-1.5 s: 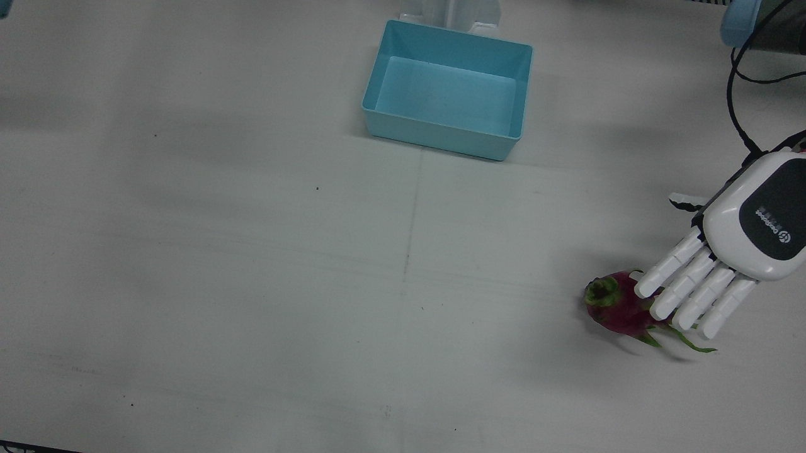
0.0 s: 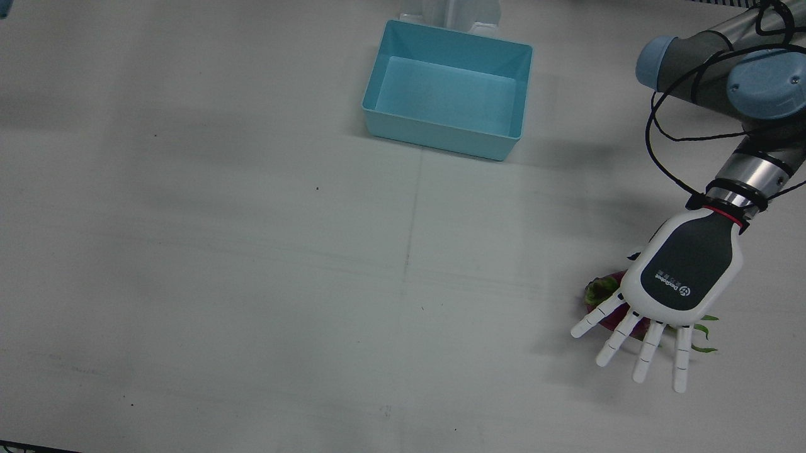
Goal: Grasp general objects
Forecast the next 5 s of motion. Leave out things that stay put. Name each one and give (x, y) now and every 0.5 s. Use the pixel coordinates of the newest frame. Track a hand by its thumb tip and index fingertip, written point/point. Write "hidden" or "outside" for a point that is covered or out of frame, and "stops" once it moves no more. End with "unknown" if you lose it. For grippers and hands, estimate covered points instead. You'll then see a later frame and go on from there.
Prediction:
dragon fruit: (632, 306) (632, 306) (632, 306) (633, 298) (634, 284) (621, 256) (553, 172) (484, 88) (435, 45) (413, 63) (426, 77)
robot hand: (631, 260)/(574, 333) (625, 264)/(569, 337) (619, 267)/(564, 340) (611, 265)/(570, 330) (600, 260)/(583, 312) (581, 238)/(580, 279) (526, 149)/(512, 183) (471, 60)/(444, 87) (435, 5)/(392, 23) (425, 3)/(363, 8) (454, 71)/(414, 88)

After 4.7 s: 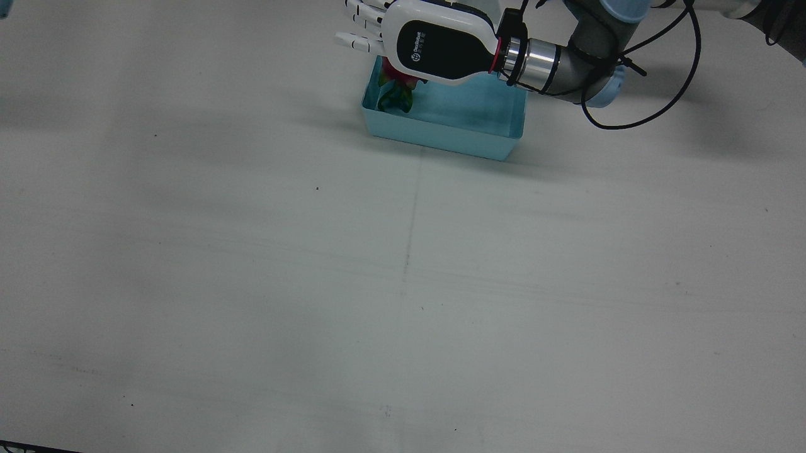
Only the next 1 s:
dragon fruit: (404, 70) (440, 81) (476, 91)
robot hand: (422, 3)/(351, 3) (476, 117)/(455, 145) (530, 232)/(559, 287)

